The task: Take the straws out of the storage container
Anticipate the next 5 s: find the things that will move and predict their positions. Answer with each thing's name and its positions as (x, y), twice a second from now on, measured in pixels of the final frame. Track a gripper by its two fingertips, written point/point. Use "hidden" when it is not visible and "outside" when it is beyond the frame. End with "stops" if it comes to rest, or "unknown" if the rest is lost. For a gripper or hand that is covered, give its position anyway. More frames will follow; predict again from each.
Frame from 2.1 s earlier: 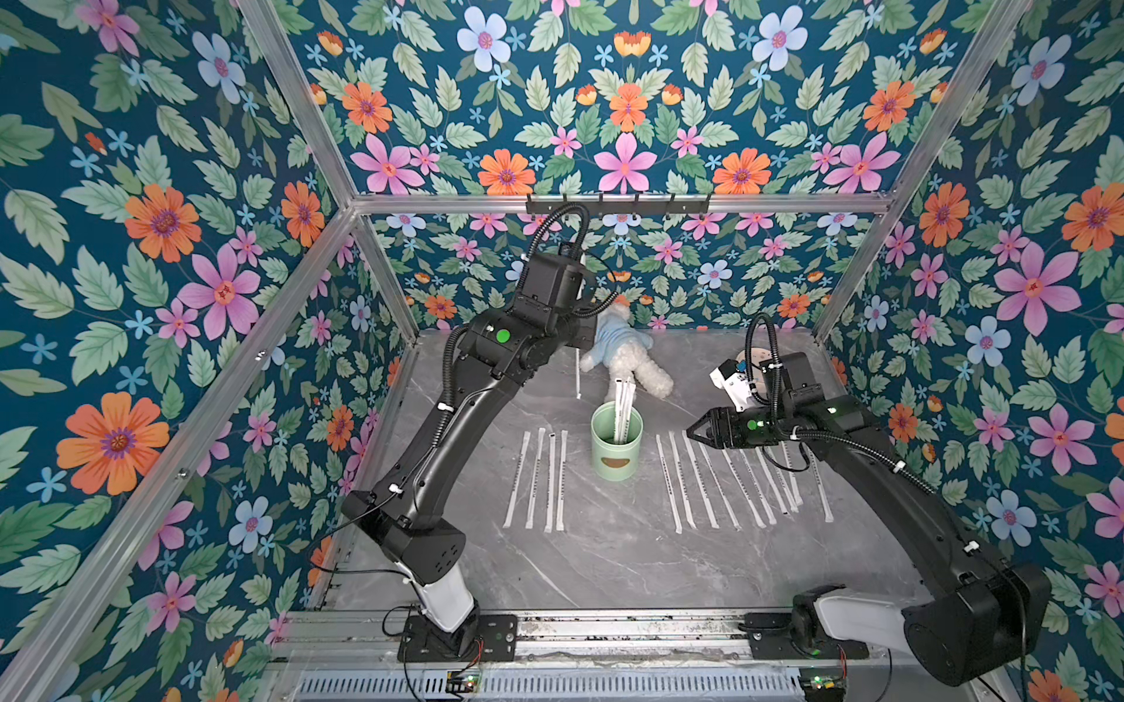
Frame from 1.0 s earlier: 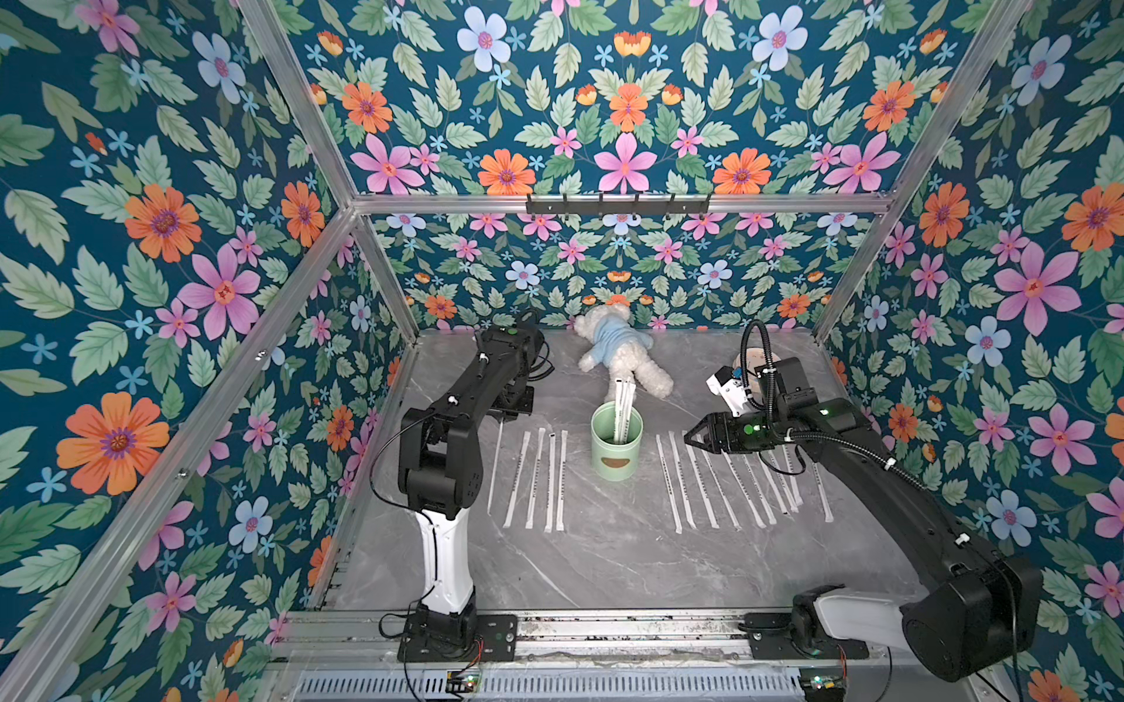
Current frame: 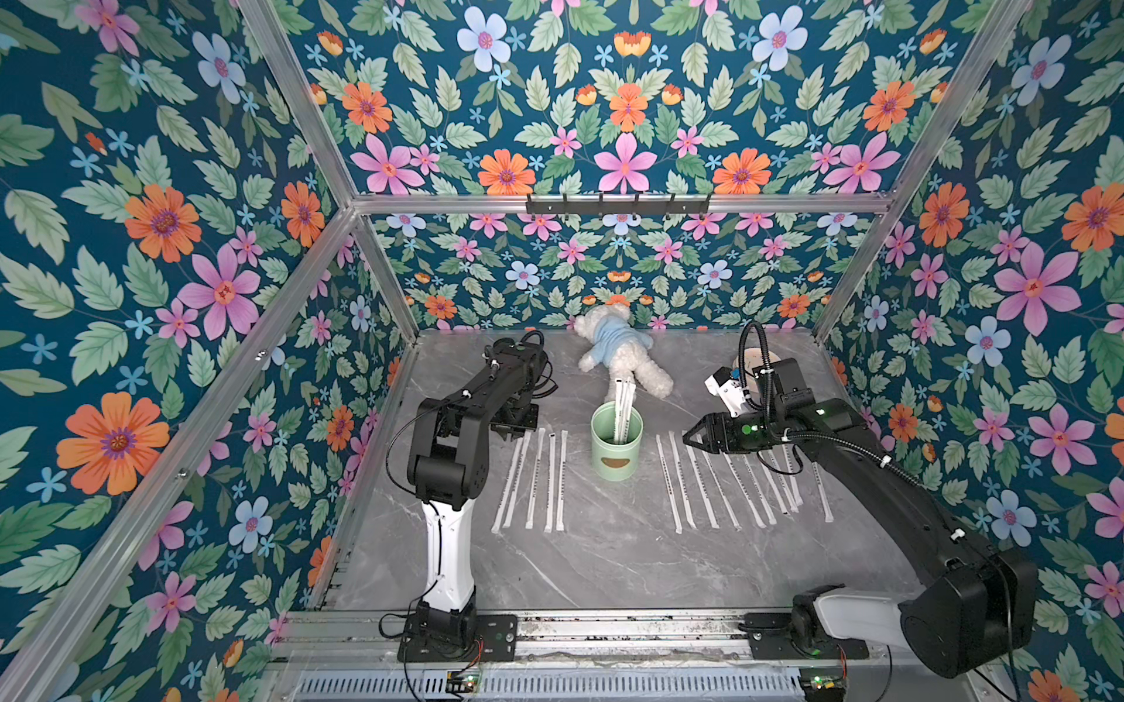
white paper-wrapped straw: (618, 419) (618, 419) (618, 419) (618, 419) (618, 419) (618, 419) (616, 419) (607, 418) (585, 390) (523, 393) (487, 424)
robot's left gripper: (505, 439)/(511, 440) (514, 383)/(526, 382) (590, 389)/(606, 390) (604, 388)/(616, 389) (605, 391)/(617, 392) (612, 395)/(624, 396) (617, 395)/(621, 395) (609, 387)/(613, 388) (589, 340)/(593, 341) (524, 340)/(529, 341) (487, 373)/(491, 373)

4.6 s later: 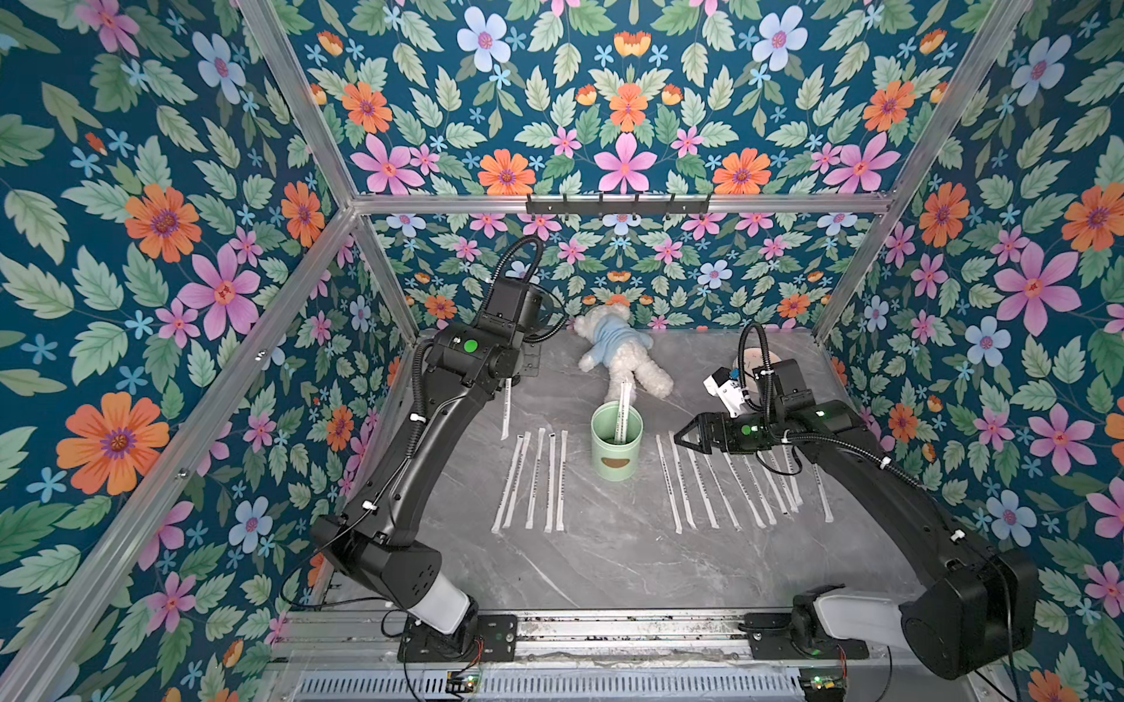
white paper-wrapped straw: (508, 398) (481, 430) (482, 463) (487, 477) (489, 483) stops
robot's left gripper: (509, 350)/(514, 350) (484, 378)/(488, 378) (487, 423)/(491, 424) (498, 440)/(502, 441) (497, 443)/(501, 444) (492, 445)/(499, 446) (489, 435)/(498, 436) (566, 388)/(581, 388) (603, 387)/(614, 387) (613, 391)/(623, 392) (615, 396)/(625, 396)

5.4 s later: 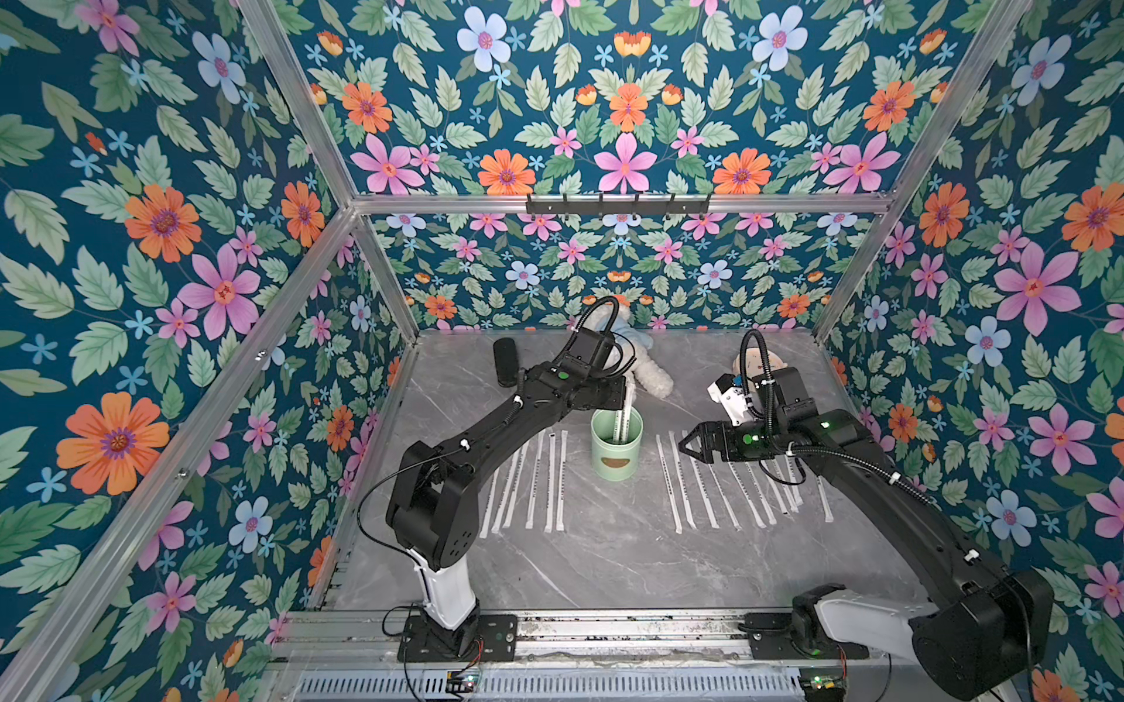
white paper-wrapped straw: (618, 419) (618, 419) (617, 419) (613, 419) (607, 412) (585, 408) (531, 425) (478, 442) (473, 474) (476, 488) (477, 491)
robot's left gripper: (614, 394)/(624, 395) (612, 395)/(618, 395) (614, 393)/(616, 393) (609, 391)/(611, 391) (604, 383)/(606, 383) (587, 339)/(588, 339) (518, 319)/(519, 319) (477, 387)/(479, 388) (482, 431)/(483, 432) (484, 448)/(485, 448) (482, 449)/(485, 449)

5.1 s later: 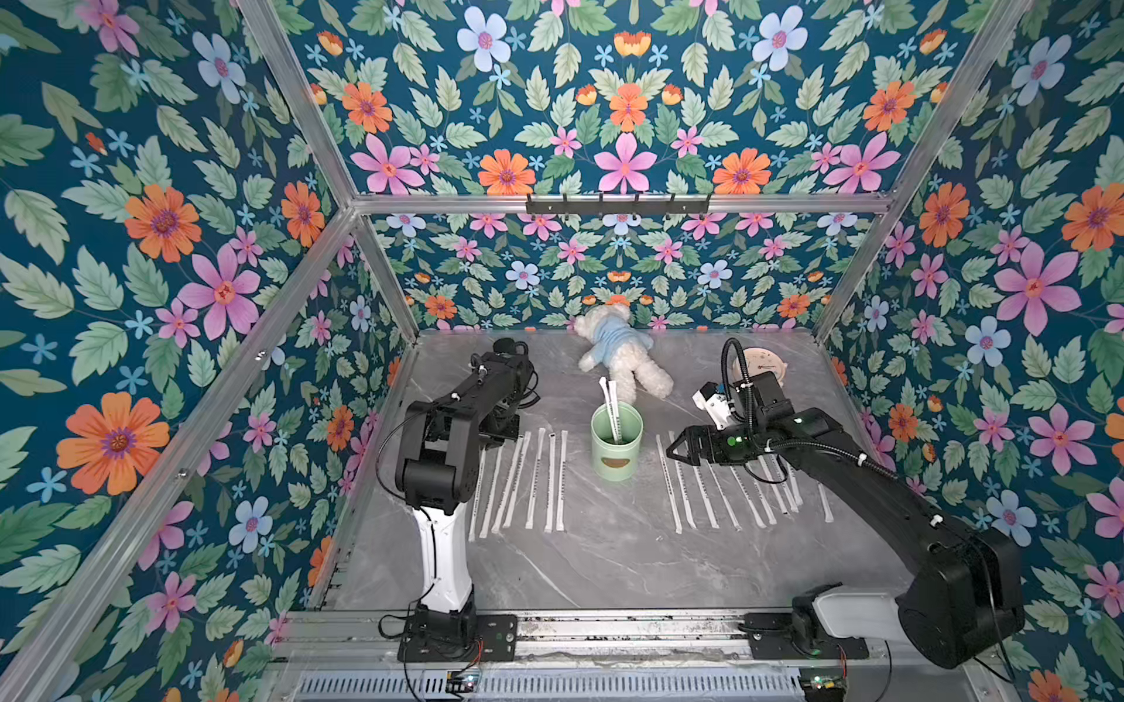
white paper-wrapped straw: (613, 418) (613, 418) (613, 418) (613, 418) (613, 418) (613, 418) (611, 418) (611, 418) (597, 398) (523, 386) (482, 436)
robot's left gripper: (481, 449)/(485, 449) (476, 447)/(485, 449) (513, 384)/(523, 384) (592, 384)/(602, 384) (600, 387)/(610, 387) (601, 390)/(611, 390) (603, 392)/(609, 392) (605, 385)/(609, 385) (590, 347)/(594, 347) (516, 331)/(520, 331) (487, 379)/(491, 380)

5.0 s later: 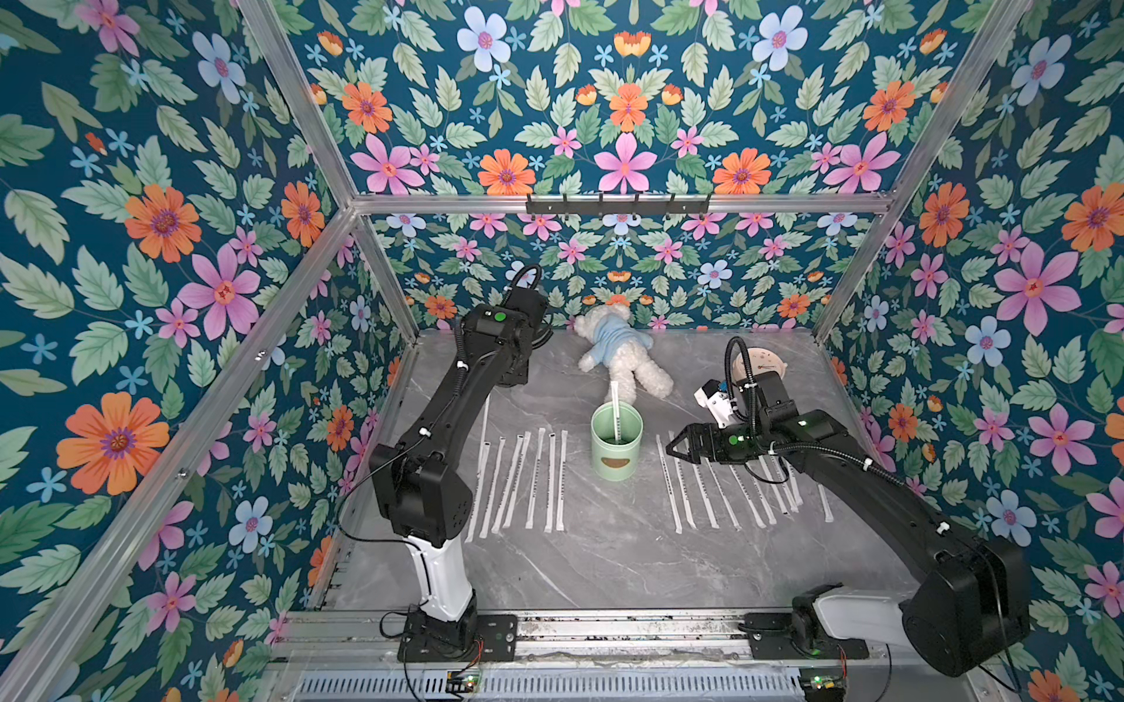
white paper-wrapped straw: (483, 433) (467, 474) hidden hidden hidden hidden (462, 493) hidden hidden hidden hidden
robot's left gripper: (488, 377)/(492, 377) (472, 424)/(475, 425) (471, 444)/(474, 444) (467, 450)/(471, 452) (464, 451)/(471, 453) (464, 438)/(472, 440) (546, 371)/(571, 371) (589, 387)/(633, 391) (599, 395)/(631, 398) (612, 396)/(621, 397) (615, 394)/(618, 395)

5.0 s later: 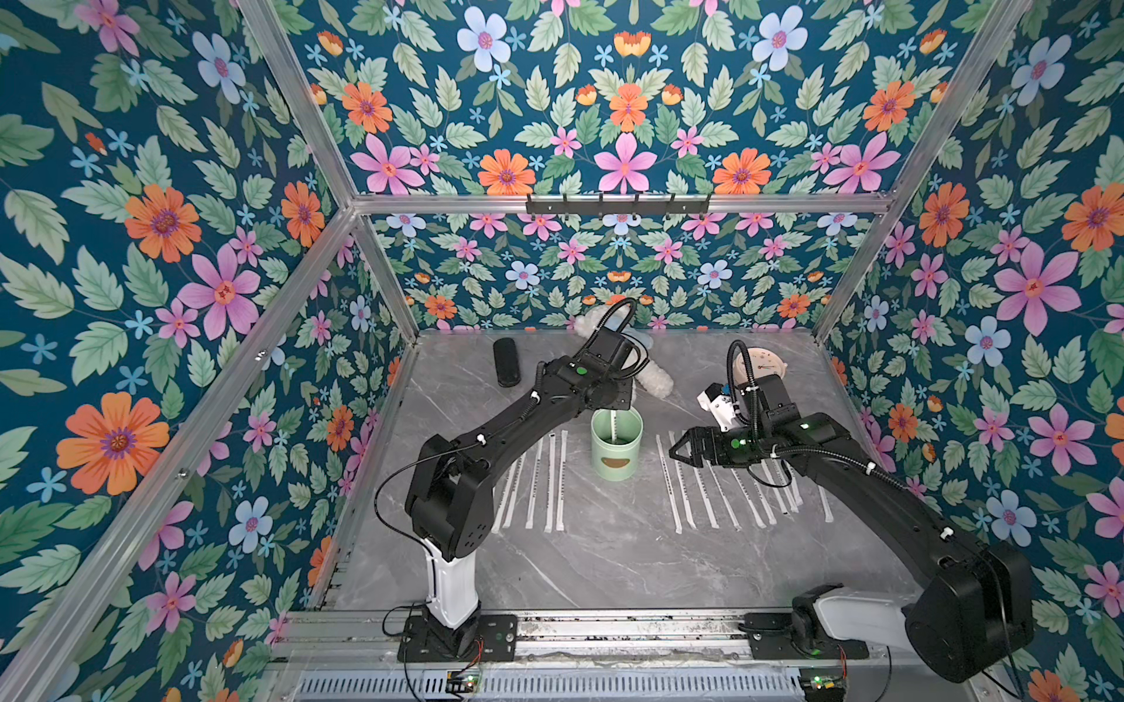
white paper-wrapped straw: (613, 421) (613, 414) (548, 372) (469, 416) hidden hidden hidden hidden hidden hidden (432, 488)
robot's left gripper: (615, 394)/(618, 395) (613, 371)/(615, 371) (546, 325)/(547, 325) (472, 367)/(474, 367) (452, 420)/(453, 421) (444, 443)/(445, 444) (444, 446)/(445, 446) (442, 445)/(443, 445) (439, 447)/(446, 449) (433, 430)/(448, 433) (419, 406)/(465, 404)

